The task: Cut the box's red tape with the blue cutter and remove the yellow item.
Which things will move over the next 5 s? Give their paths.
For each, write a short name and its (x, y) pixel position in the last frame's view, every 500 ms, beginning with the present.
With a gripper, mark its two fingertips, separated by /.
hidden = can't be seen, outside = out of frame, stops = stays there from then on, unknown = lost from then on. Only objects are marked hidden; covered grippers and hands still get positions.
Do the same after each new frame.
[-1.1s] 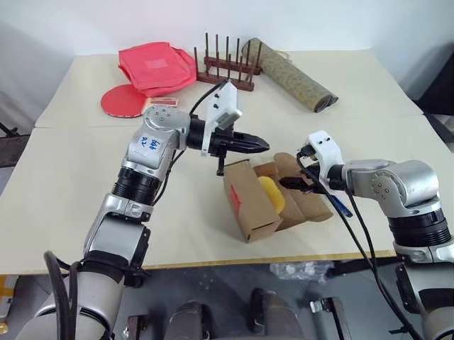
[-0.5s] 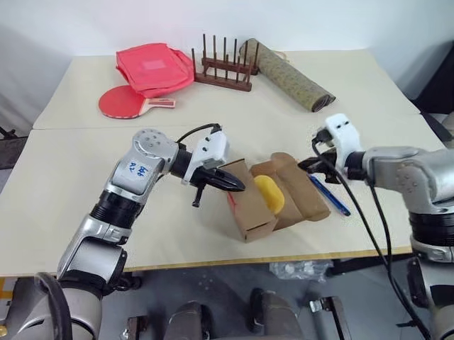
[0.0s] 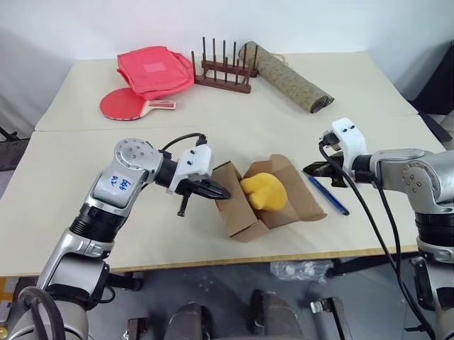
brown cardboard box: (265, 198) (263, 202) (268, 204) (274, 205) (277, 204) (274, 203) (279, 203) (279, 203) (282, 203) (282, 199) (267, 192)
yellow plush toy: (265, 191) (274, 193) (270, 195) (255, 199) (241, 202) (238, 203) (243, 203) (244, 202) (250, 197) (263, 186) (253, 160)
left gripper: (231, 198)/(229, 194) (223, 205)/(221, 202) (219, 210)/(217, 207) (221, 208)/(219, 205) (221, 202)/(219, 198) (213, 189)/(212, 177) (230, 188)/(234, 156) (240, 211)/(255, 188) (250, 196)/(254, 188) (262, 176)/(261, 170) (250, 150)/(246, 144)
right gripper: (303, 170)/(305, 168) (289, 180)/(291, 177) (261, 186)/(263, 183) (256, 177)/(258, 174) (275, 168)/(280, 162) (314, 189)/(327, 168) (310, 198)/(325, 170) (311, 206)/(329, 178) (311, 202)/(330, 174) (312, 199)/(329, 169) (312, 190)/(328, 159)

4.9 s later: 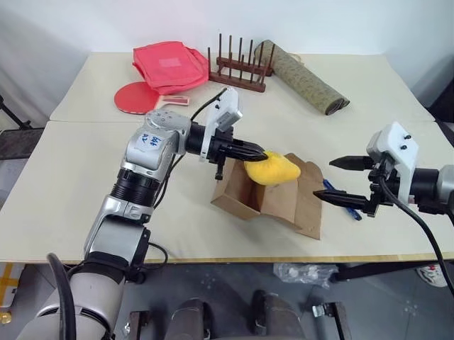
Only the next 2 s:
yellow plush toy: (272, 169) (177, 127) (141, 166) (141, 170) (138, 171)
left gripper: (269, 157)/(265, 151) (173, 120)/(170, 116) (137, 162)/(131, 155) (141, 169)/(119, 150) (159, 186)/(140, 158)
right gripper: (312, 193)/(329, 164) (311, 181)/(323, 142) (305, 171)/(313, 135) (308, 170)/(316, 134) (325, 185)/(333, 150)

